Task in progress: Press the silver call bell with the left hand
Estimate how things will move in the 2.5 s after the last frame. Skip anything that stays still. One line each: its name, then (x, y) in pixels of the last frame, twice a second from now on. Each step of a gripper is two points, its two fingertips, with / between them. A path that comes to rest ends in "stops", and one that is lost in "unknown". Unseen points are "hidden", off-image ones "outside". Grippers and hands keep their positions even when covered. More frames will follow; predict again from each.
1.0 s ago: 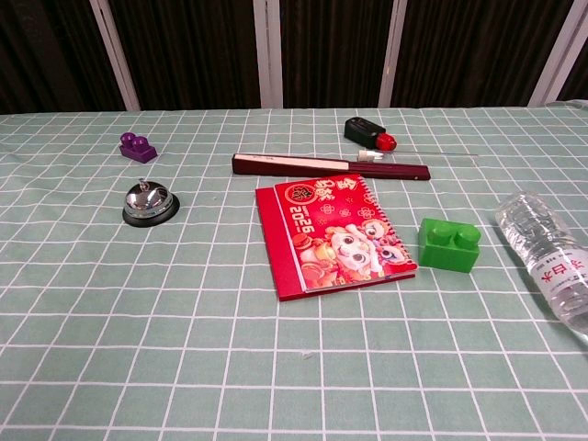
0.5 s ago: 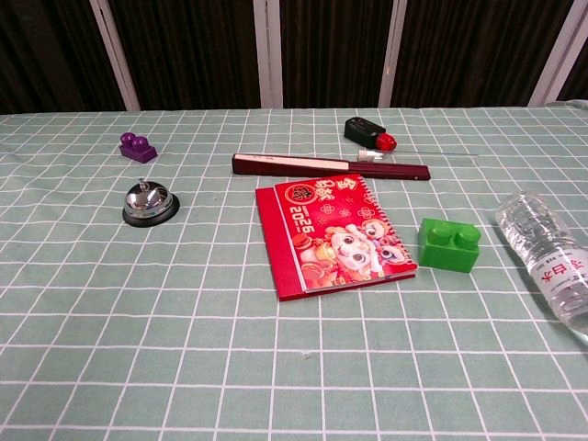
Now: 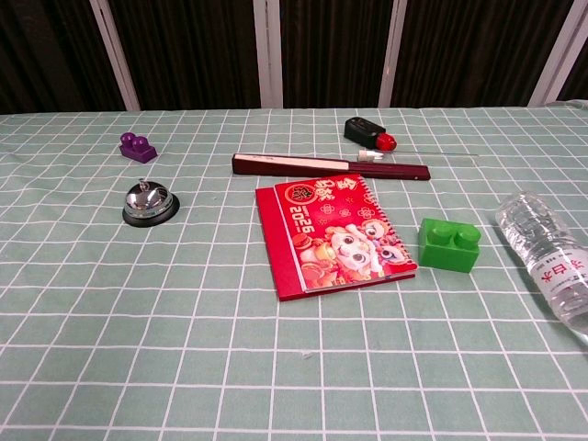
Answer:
left gripper: outside (56, 140)/(0, 196) (128, 160)/(84, 209) (152, 173)/(115, 222) (151, 161)/(114, 218) (145, 112)/(110, 180)

